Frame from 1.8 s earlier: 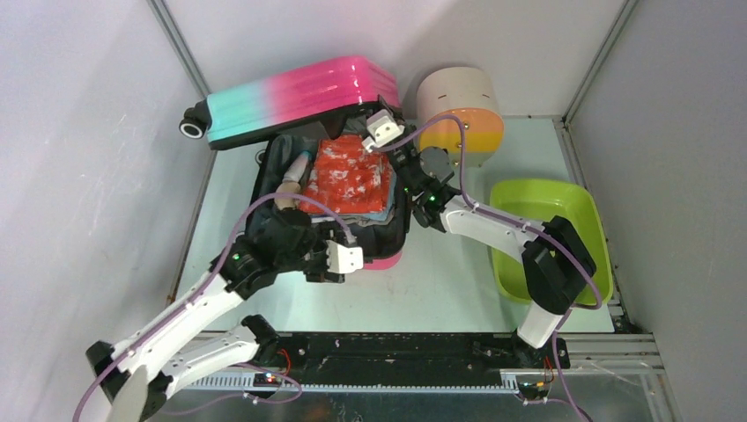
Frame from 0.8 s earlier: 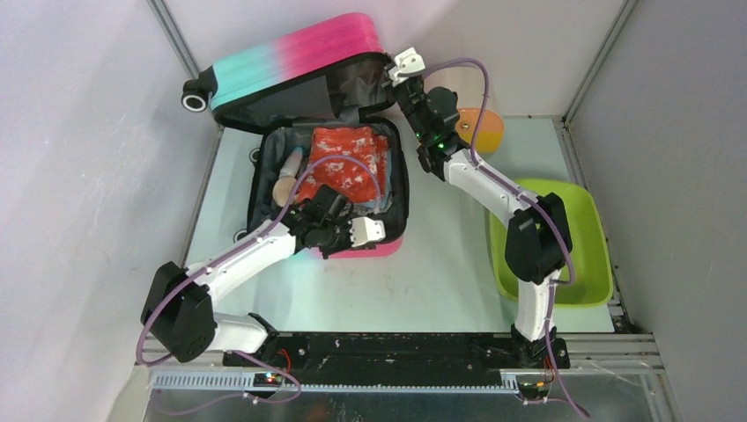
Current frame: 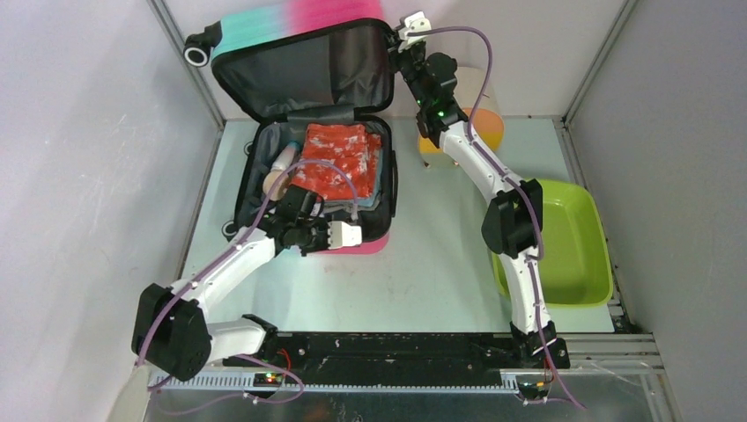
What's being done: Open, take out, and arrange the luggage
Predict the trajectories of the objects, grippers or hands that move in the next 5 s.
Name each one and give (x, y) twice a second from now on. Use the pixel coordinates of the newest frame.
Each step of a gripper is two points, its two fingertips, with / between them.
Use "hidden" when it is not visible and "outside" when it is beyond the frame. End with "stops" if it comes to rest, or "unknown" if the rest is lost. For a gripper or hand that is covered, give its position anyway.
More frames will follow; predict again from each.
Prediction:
green plastic tub: (551, 242) (551, 242) (551, 242) (551, 242) (551, 242) (551, 242) (551, 242) (551, 242) (551, 242) (551, 242) (535, 246)
robot's left gripper: (326, 241)/(326, 241) (322, 236)/(322, 236) (322, 234)/(322, 234) (320, 233)/(320, 233) (312, 203)/(312, 234) (304, 172)/(322, 205) (289, 191)/(324, 203) (288, 220)/(321, 229) (261, 174)/(289, 170) (283, 197)/(311, 196) (277, 210)/(305, 211)
robot's right gripper: (383, 33)/(385, 32) (388, 28)/(389, 28) (384, 39)/(392, 36) (385, 56)/(404, 48) (382, 81)/(405, 71) (413, 132)/(452, 125) (453, 219)/(491, 224) (482, 230)/(516, 236) (464, 235)/(496, 237) (475, 233)/(502, 236) (481, 245)/(486, 245)

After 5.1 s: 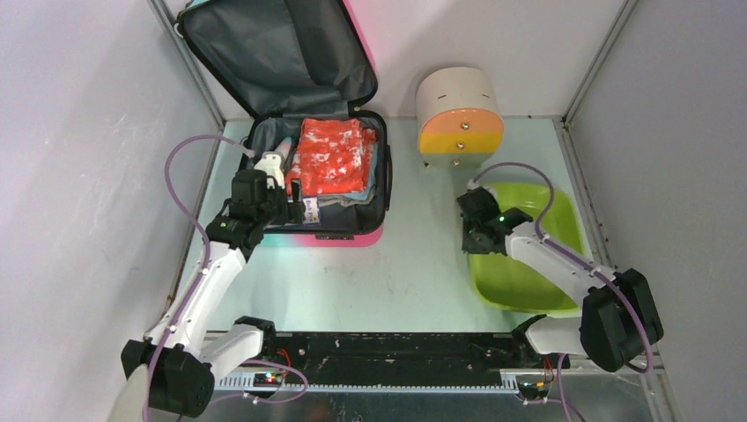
green plastic tub: (529, 247) (467, 251) (450, 243) stops
robot's left gripper: (275, 206)/(303, 207) (272, 205)/(300, 205) (269, 191)/(298, 190) (276, 176)/(299, 163) (274, 194)/(290, 175) (280, 190)/(293, 171) (283, 191)/(297, 172) (285, 191)/(295, 176) (292, 177)/(292, 177) (294, 178)/(294, 178) (292, 199)/(292, 199)
robot's right gripper: (468, 249)/(470, 249) (410, 258)/(412, 258) (380, 242)/(402, 244) (387, 223)/(419, 225) (391, 215)/(422, 215) (391, 212)/(422, 212) (386, 213)/(417, 213) (380, 215)/(411, 214) (370, 202)/(400, 203) (344, 175)/(372, 178) (344, 178)/(364, 179)

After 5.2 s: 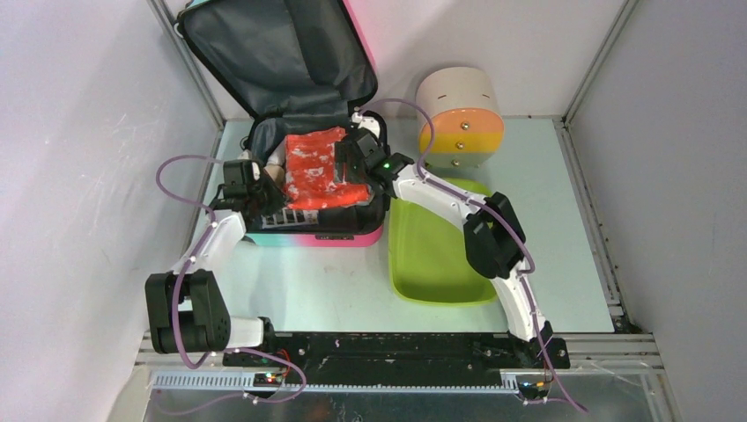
robot's left gripper: (290, 200)/(290, 200) (290, 205)/(290, 205) (290, 205)/(290, 205) (290, 205)/(290, 205) (280, 204)/(290, 198) (269, 168)/(289, 157) (290, 173)/(306, 166) (297, 174)/(313, 166) (298, 173)/(315, 166) (313, 163)/(313, 163) (316, 157)/(316, 157)
robot's right gripper: (338, 173)/(363, 173) (343, 169)/(370, 168) (341, 167)/(368, 166) (339, 168)/(366, 167) (351, 168)/(352, 168) (356, 165)/(356, 165) (351, 165)/(363, 163) (348, 164)/(367, 161) (353, 165)/(364, 164) (359, 163)/(359, 163) (361, 162)/(361, 161)

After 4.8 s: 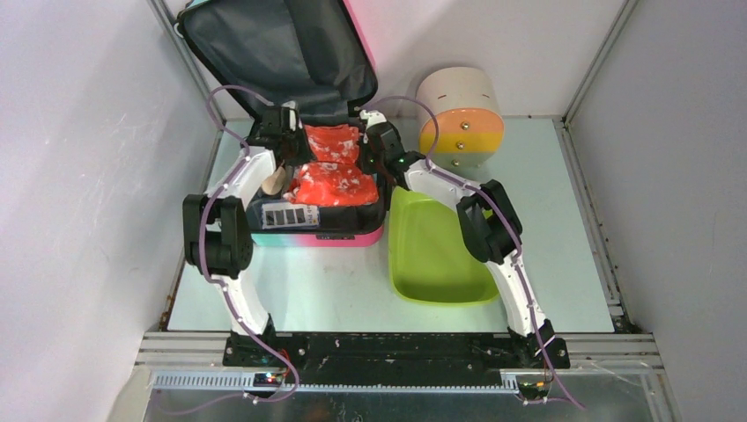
red and white folded garment: (333, 167) (331, 169) (335, 171) (348, 173) (360, 175) (408, 206) (449, 235) (447, 240) stops
robot's left gripper: (316, 159)/(316, 159) (312, 161)/(312, 161) (309, 165)/(309, 165) (301, 155)/(301, 155) (337, 169)/(337, 169) (404, 204)/(404, 204) (431, 228)/(431, 228) (427, 224)/(427, 224) (419, 215)/(435, 217) (428, 225)/(435, 225) (418, 224)/(431, 225)
robot's right gripper: (361, 163)/(361, 163) (359, 161)/(359, 161) (356, 160)/(356, 160) (353, 149)/(353, 148) (389, 164)/(389, 164) (457, 206)/(458, 206) (482, 229)/(482, 229) (475, 224)/(475, 224) (478, 210)/(485, 210) (468, 213)/(470, 213) (463, 212)/(471, 214)

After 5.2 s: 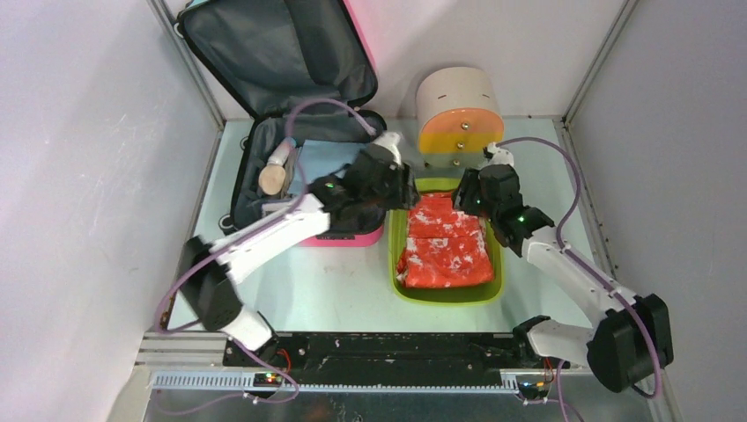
robot's left gripper: (400, 196)/(418, 197) (300, 165)/(323, 161) (289, 186)/(309, 181) (281, 195)/(301, 188) (289, 192)/(305, 186) (297, 186)/(303, 183) (286, 189)/(300, 184) (288, 188)/(301, 183) (295, 186)/(299, 185) (297, 181)/(297, 181) (296, 176)/(296, 176)
robot's right gripper: (453, 195)/(466, 197) (415, 181)/(427, 181) (382, 177)/(395, 177) (380, 180)/(394, 179) (383, 180)/(396, 180) (383, 182)/(396, 182) stops

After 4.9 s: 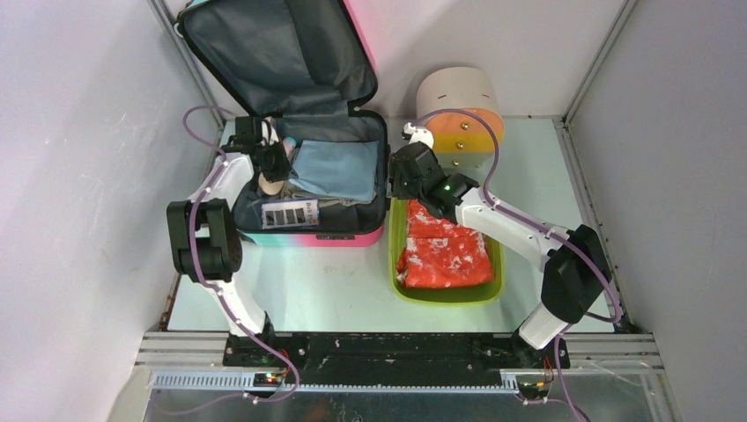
blue folded cloth: (334, 169) (330, 174) (324, 180) stops
robot's left gripper: (297, 176)/(297, 176) (289, 178)/(289, 178) (287, 201)/(287, 201) (289, 209)/(289, 209) (289, 211)/(289, 211) (289, 211)/(289, 211) (277, 210)/(290, 204) (268, 177)/(284, 170) (274, 183)/(290, 176) (283, 182)/(296, 176) (290, 174)/(290, 174)
robot's right gripper: (388, 184)/(402, 184) (388, 183)/(401, 183) (355, 148)/(368, 148) (348, 173)/(364, 172) (349, 171)/(369, 170) (347, 176)/(367, 175) (358, 176)/(358, 176) stops

